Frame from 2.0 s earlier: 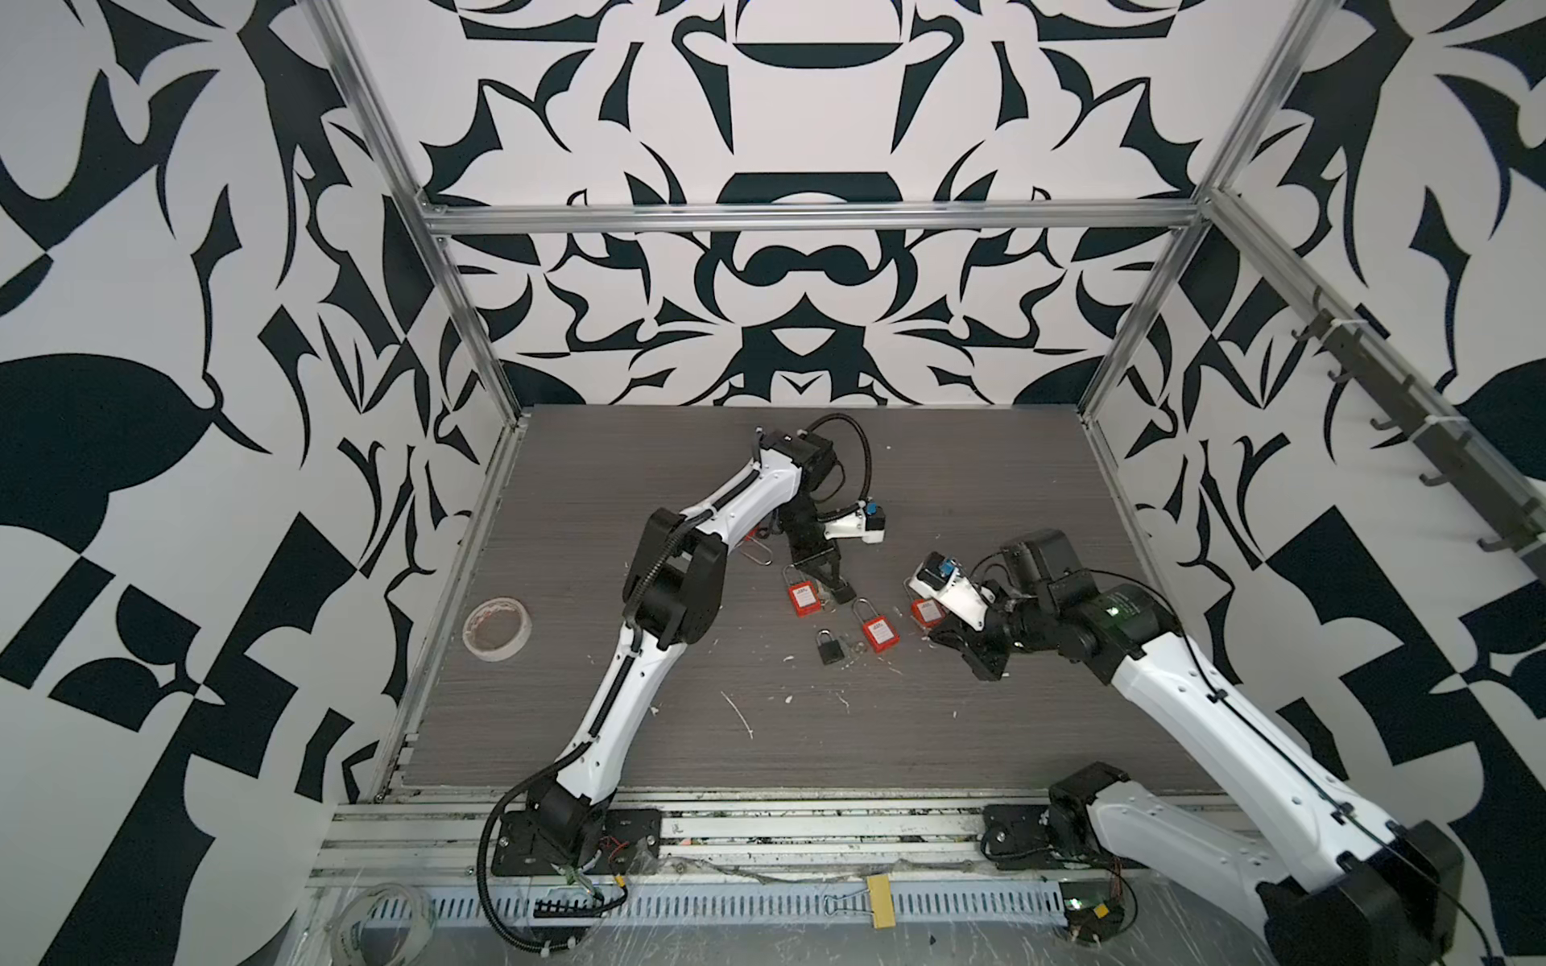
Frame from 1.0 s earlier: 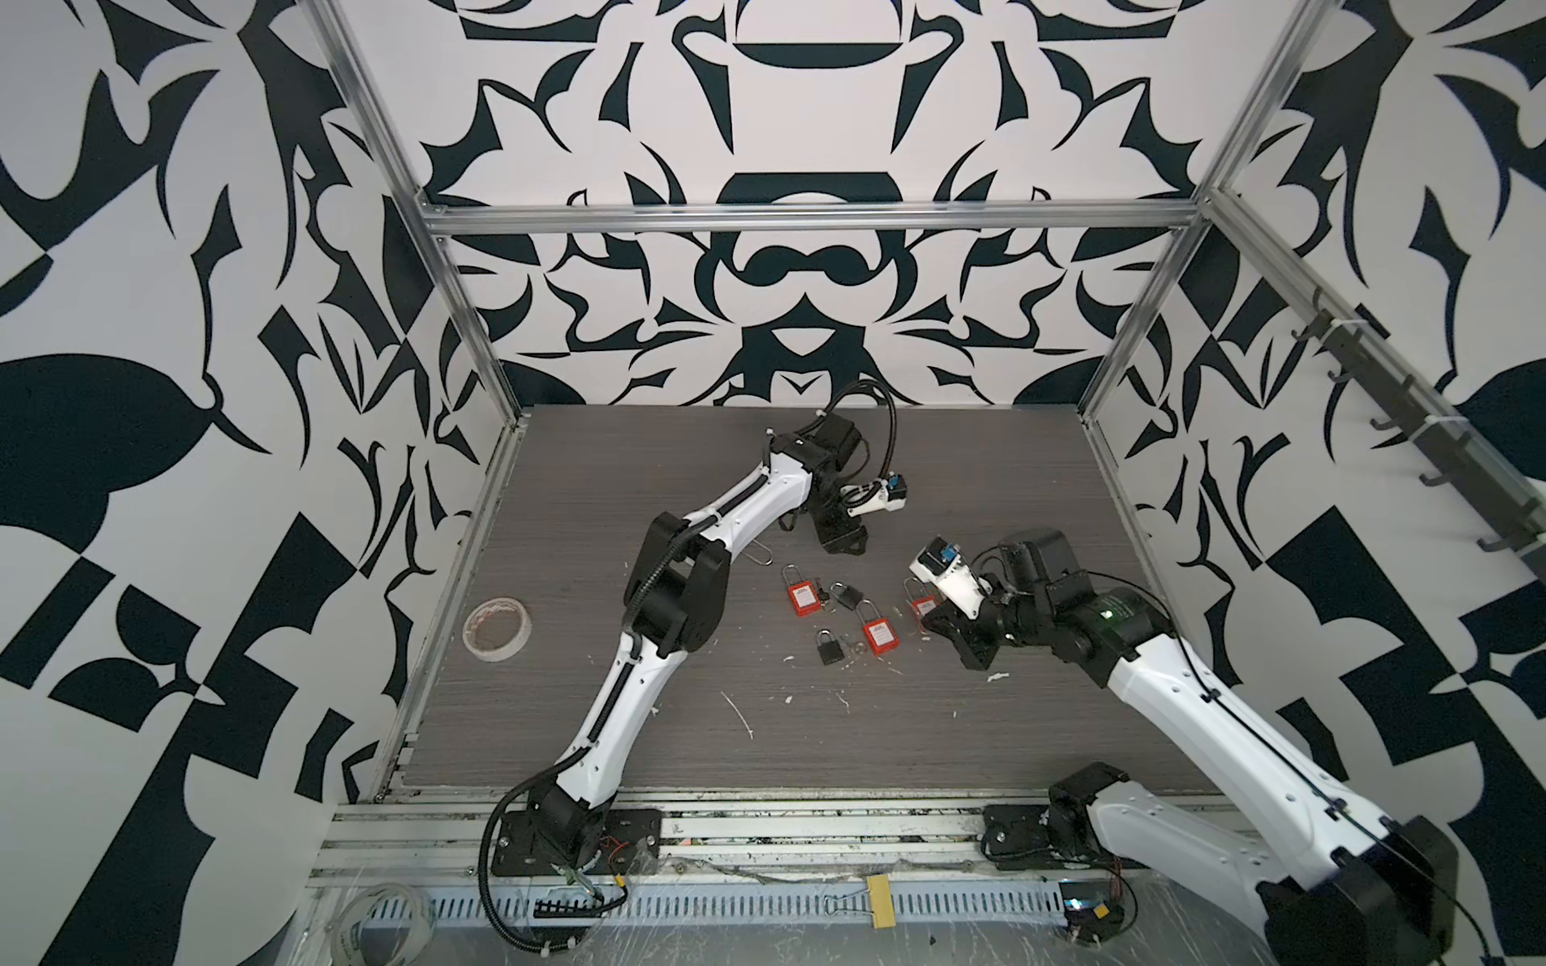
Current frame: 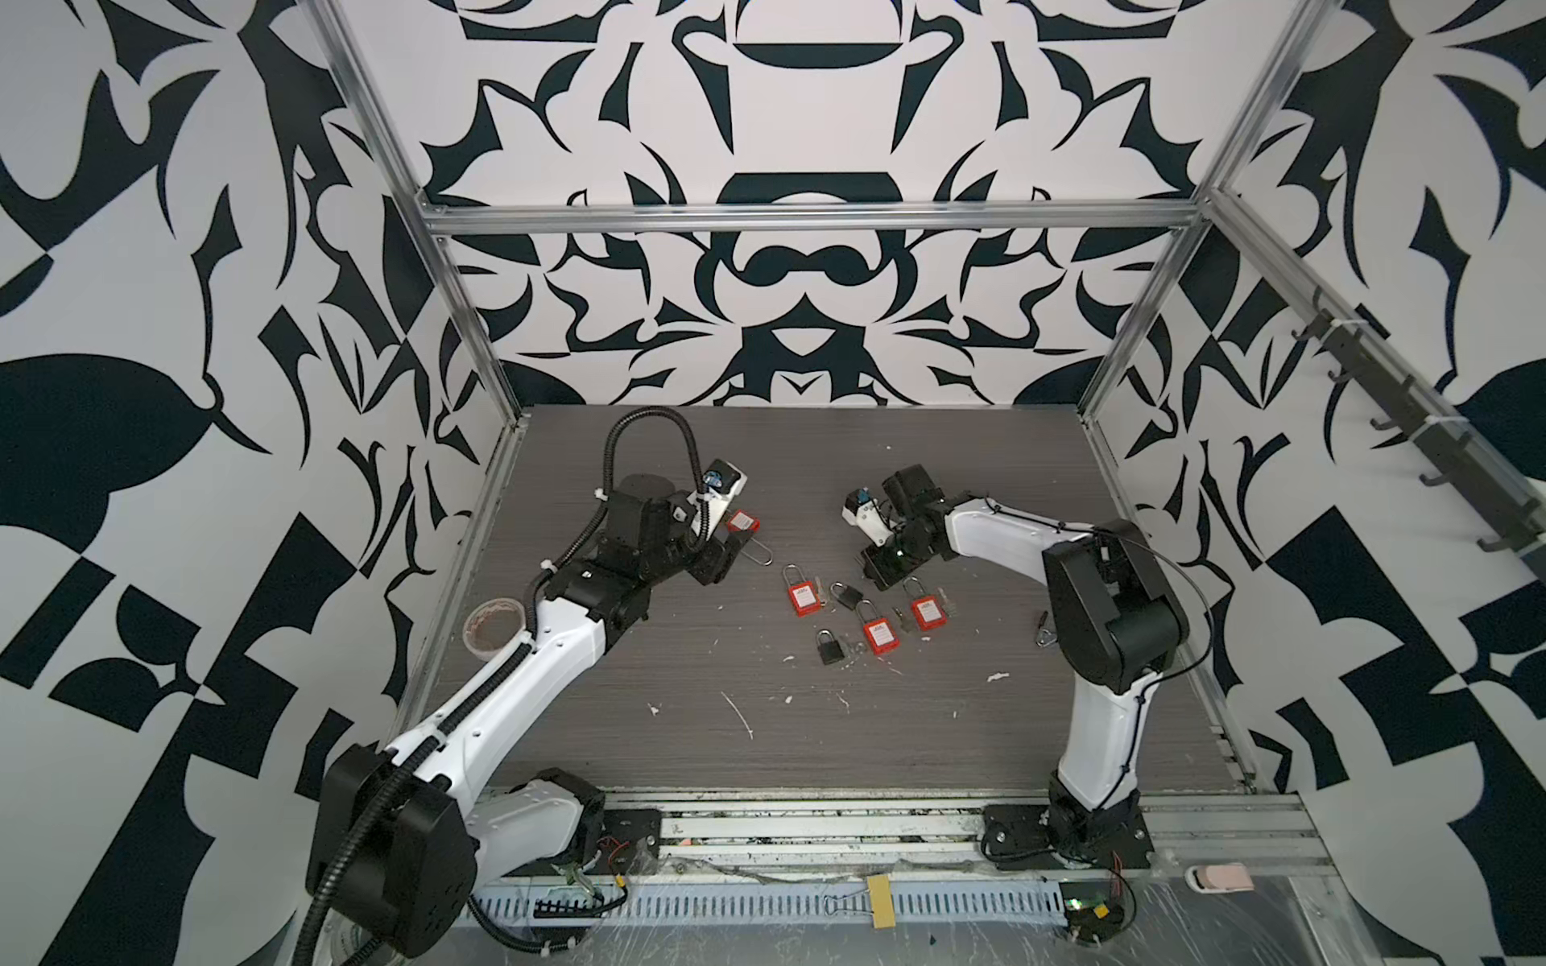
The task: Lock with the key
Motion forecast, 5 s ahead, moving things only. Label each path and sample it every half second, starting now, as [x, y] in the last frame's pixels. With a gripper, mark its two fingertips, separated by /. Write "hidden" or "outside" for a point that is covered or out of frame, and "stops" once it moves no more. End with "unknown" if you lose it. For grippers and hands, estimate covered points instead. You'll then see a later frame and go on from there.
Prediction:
red padlock with long shackle: [739, 522] [739, 522] [739, 522] [739, 523] [738, 528] [737, 533] [737, 537] [738, 540] [739, 543] [743, 561] [746, 584]
robot's left gripper: [715, 504]/[748, 531] [691, 503]/[735, 528] [667, 500]/[718, 514] [664, 508]/[716, 520] [658, 511]/[711, 522] [671, 524]/[720, 530] [710, 522]/[756, 523] [719, 535]/[761, 536] [728, 531]/[758, 535] [739, 535]/[758, 540] [744, 579]/[758, 592]
robot's right gripper: [865, 574]/[865, 574] [854, 582]/[870, 572] [799, 539]/[816, 527] [753, 558]/[771, 546] [704, 591]/[718, 577] [753, 535]/[771, 519] [846, 539]/[872, 523] [862, 546]/[889, 530] [863, 550]/[889, 535] [863, 550]/[889, 535] [870, 570]/[894, 553]

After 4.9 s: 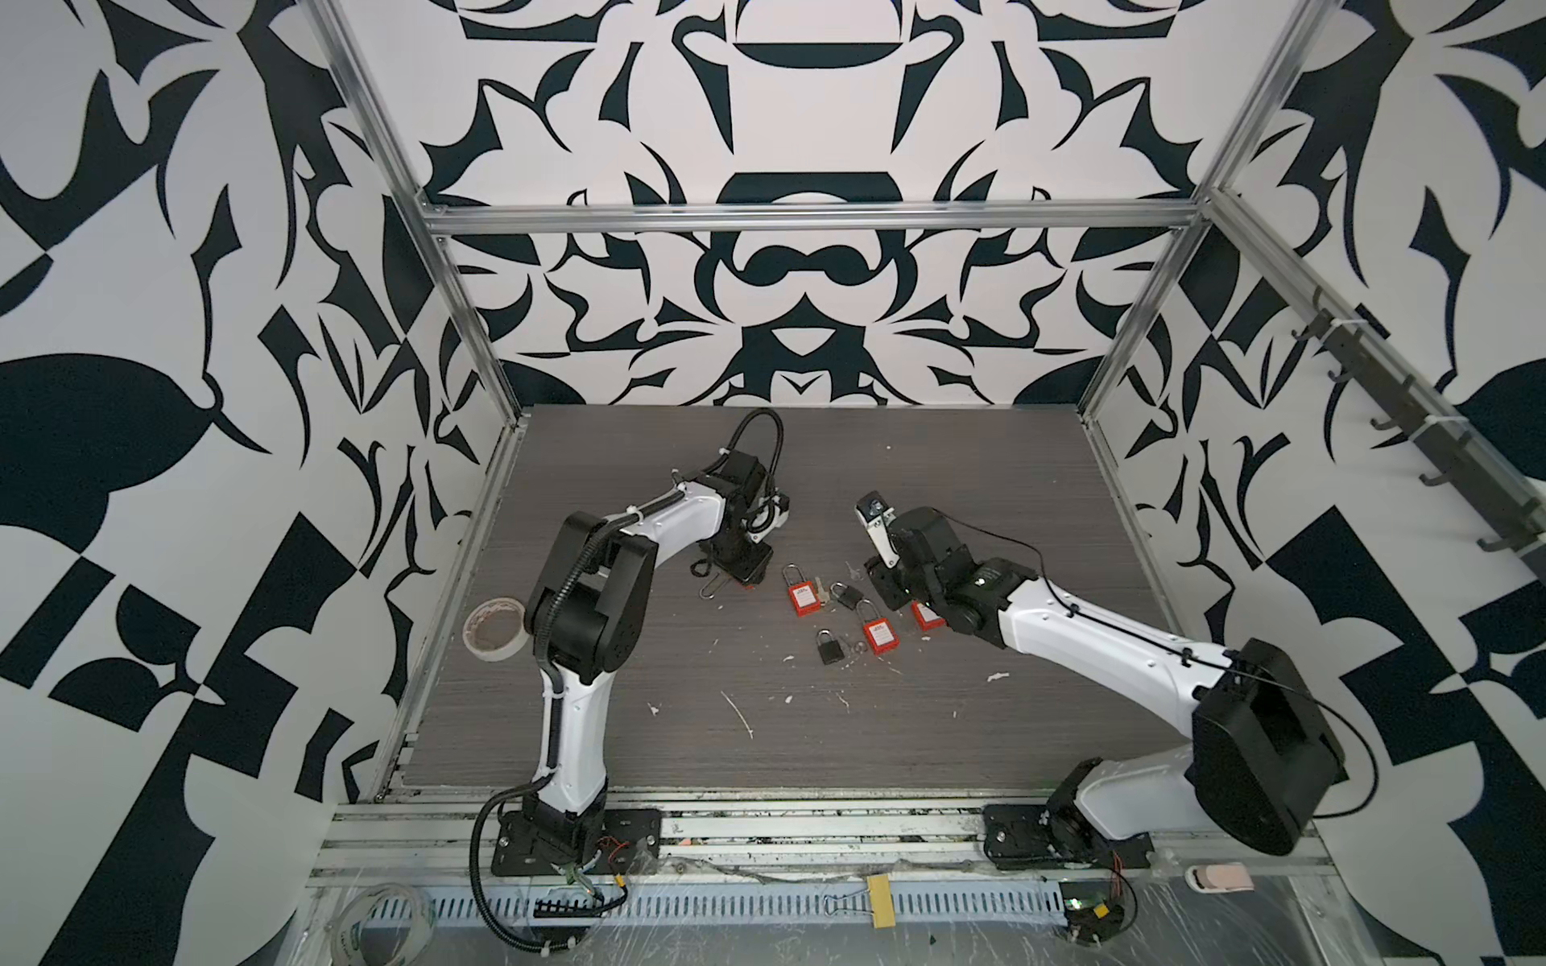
red padlock with long shackle: [746, 575] [746, 623] [748, 627] [749, 628] [749, 628] [749, 628] [776, 589] [823, 583] [848, 595] stops
robot's left gripper: [744, 569]/[760, 581] [753, 614]/[764, 633] [741, 556]/[763, 588] [665, 527]/[723, 554] [626, 530]/[689, 536] [636, 536]/[696, 541] [657, 494]/[706, 509] [763, 532]/[774, 563] [807, 564]/[809, 590] [813, 580]/[814, 587] [817, 588]/[818, 588]
robot's right gripper: [870, 564]/[895, 547] [875, 602]/[894, 577] [849, 617]/[858, 585] [777, 613]/[775, 582] [753, 640]/[744, 609] [755, 646]/[748, 620] [759, 617]/[753, 593] [834, 600]/[833, 572] [851, 607]/[852, 578] [851, 606]/[851, 577] [857, 618]/[858, 572]

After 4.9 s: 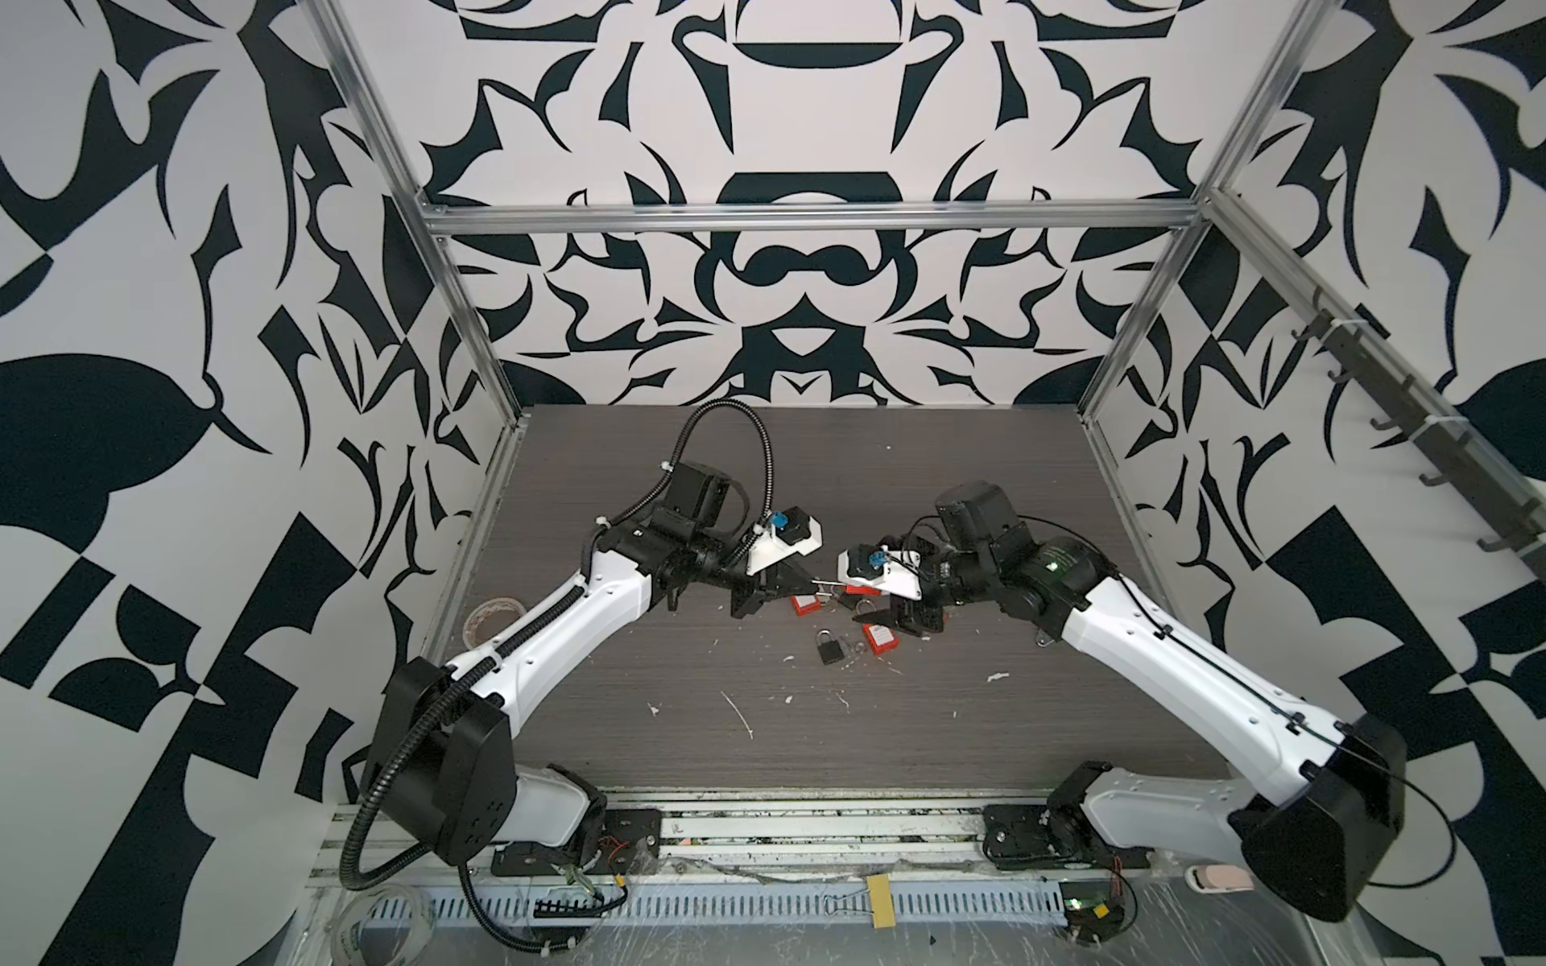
red padlock with long shackle: [855, 597] [863, 604] [871, 612] [874, 610] [878, 605] [885, 594] [886, 595] [890, 597] stops
robot's left gripper: [817, 587]/[817, 588] [828, 602]/[828, 603] [838, 606]/[837, 607] [857, 607]/[857, 607] [858, 605]/[858, 606] [855, 587]/[855, 588] [854, 588]/[854, 589] [861, 590]/[861, 591] [868, 584]/[868, 585] [876, 589]/[876, 590] [879, 579]/[876, 597]
robot's right gripper: [854, 618]/[855, 571] [870, 612]/[871, 577] [875, 620]/[874, 607] [877, 616]/[877, 603] [876, 620]/[876, 597] [919, 615]/[923, 580] [919, 616]/[923, 590] [914, 609]/[917, 589] [929, 630]/[933, 594] [907, 614]/[910, 581] [903, 605]/[904, 591]

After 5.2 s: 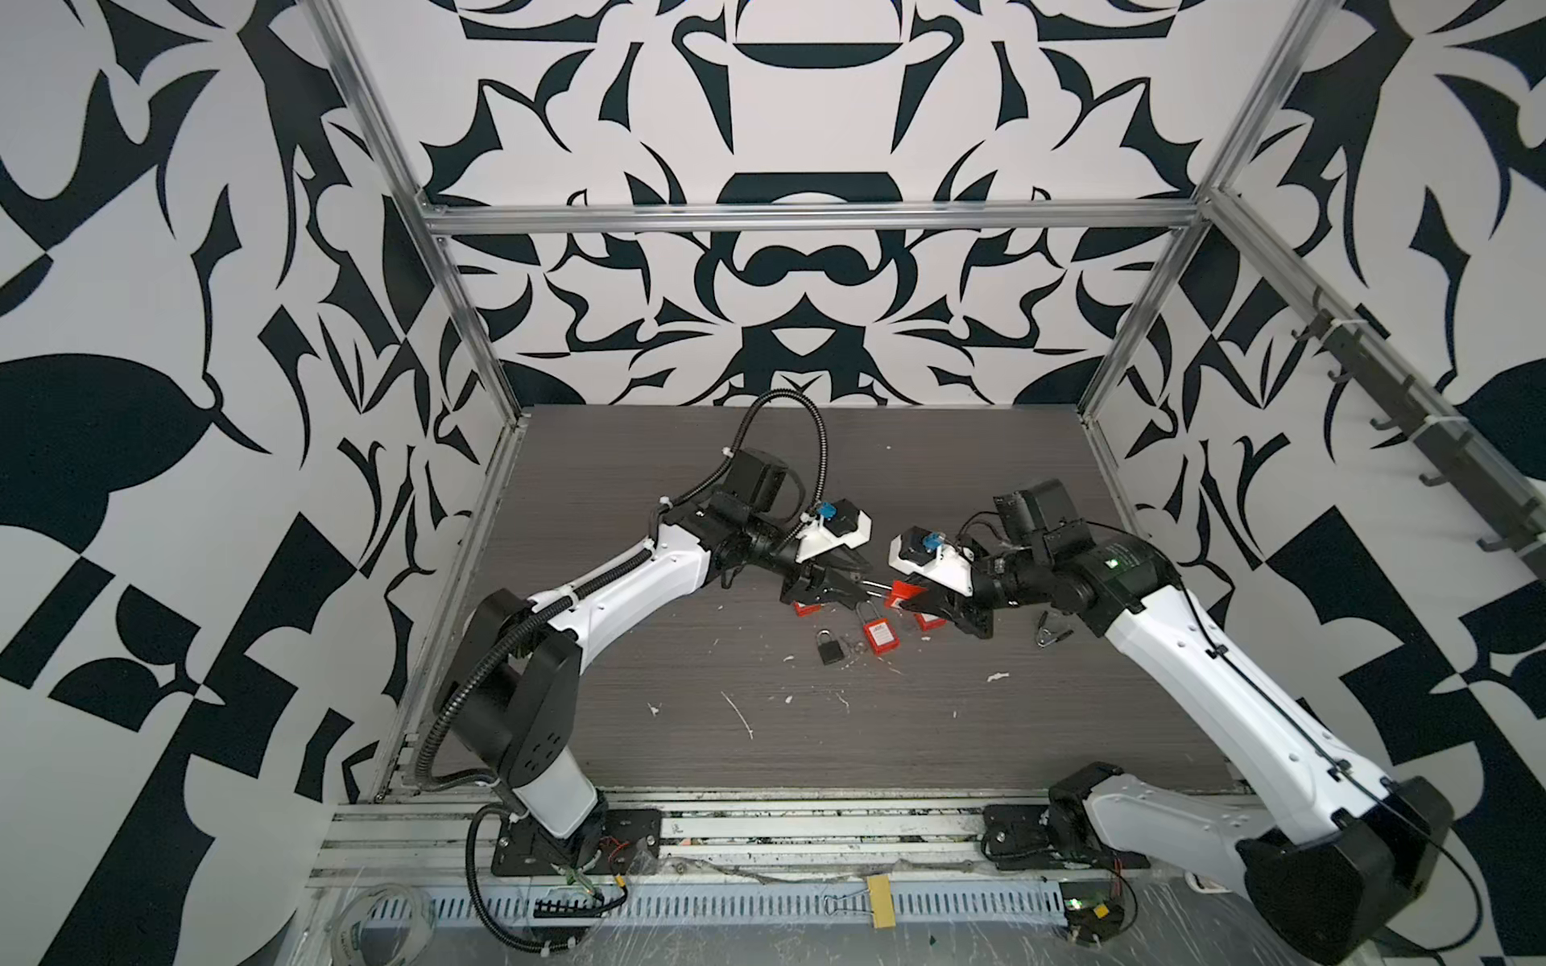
robot's left gripper: [870, 571]/[868, 595] [866, 578]/[865, 595] [870, 585]/[870, 589] [874, 583]/[874, 584] [874, 579]/[874, 580] [870, 585]/[870, 586] [872, 576]/[871, 578] [874, 568]/[874, 570] [880, 562]/[880, 563] [882, 560]/[881, 561] [870, 567]/[870, 568]
robot's right gripper: [900, 603]/[902, 589] [898, 602]/[900, 588] [898, 601]/[900, 587] [908, 614]/[913, 587] [934, 625]/[939, 606] [928, 613]/[929, 608] [929, 610]/[929, 608] [936, 603]/[936, 602] [944, 595]/[944, 594] [942, 595]/[942, 594] [930, 602]/[930, 601]

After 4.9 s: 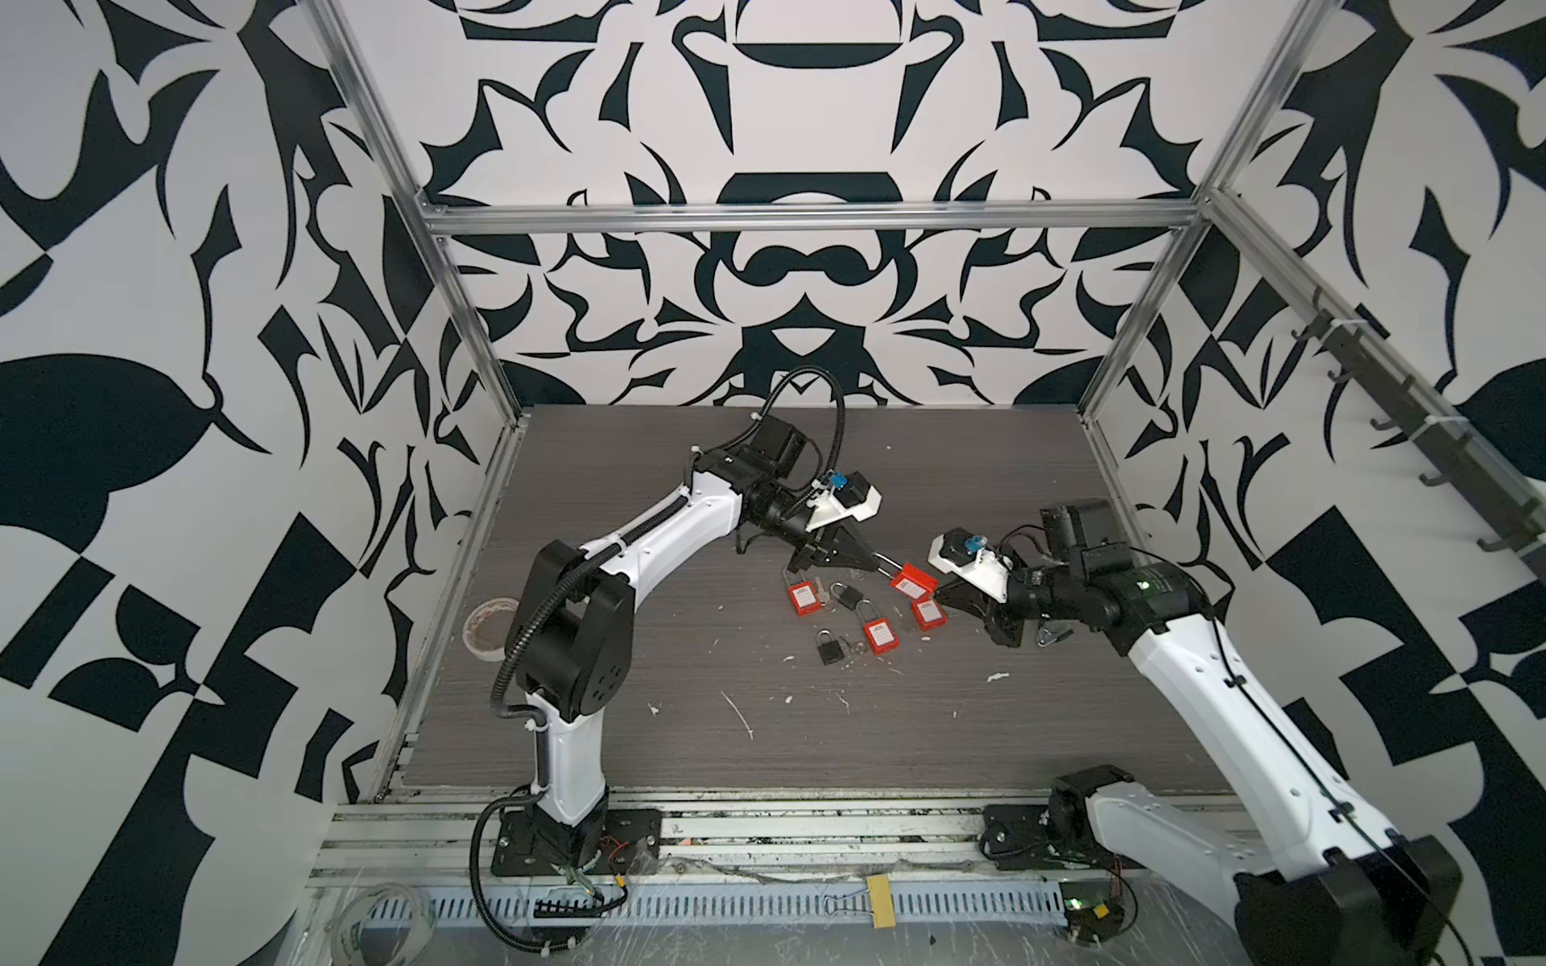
red padlock with long shackle: [911, 580] [899, 582] [895, 580] [884, 578] [879, 560] [882, 549] [883, 564] stops
robot's left gripper: [875, 562]/[875, 563] [866, 565]/[866, 566] [866, 554]/[866, 555] [852, 575]/[852, 576] [840, 552]/[840, 553] [858, 536]/[858, 536] [864, 554]/[864, 555] [865, 563]/[865, 564] [871, 558]/[871, 560] [870, 533]/[873, 551] [847, 494]/[856, 515]

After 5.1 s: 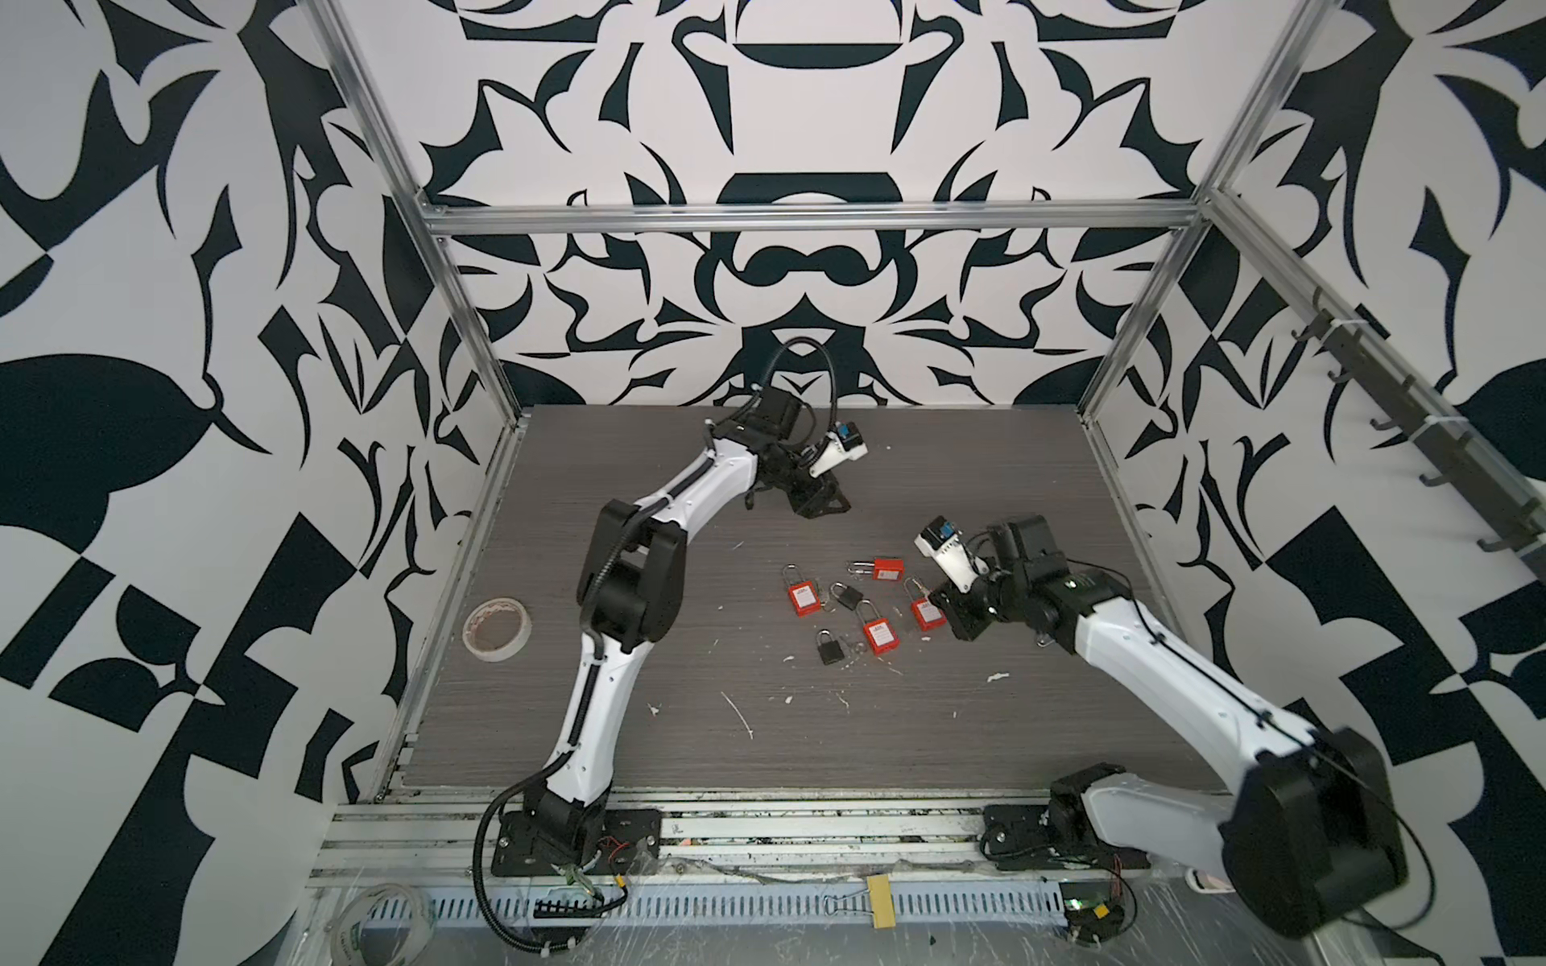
robot's left gripper: [837, 485]/[847, 507] [803, 517]/[816, 543] [796, 528]/[809, 554] [789, 524]/[804, 551] [787, 528]/[801, 555] [782, 535]/[797, 561] stops
robot's right gripper: [930, 596]/[930, 596] [915, 539]/[916, 538] [909, 559]/[918, 553] [915, 549]/[930, 530] [882, 570]/[891, 547] [877, 570]/[883, 556] [890, 559]/[895, 553] [887, 545]/[893, 542] [878, 547]/[884, 546] [880, 554]/[895, 552] [888, 528]/[909, 521]

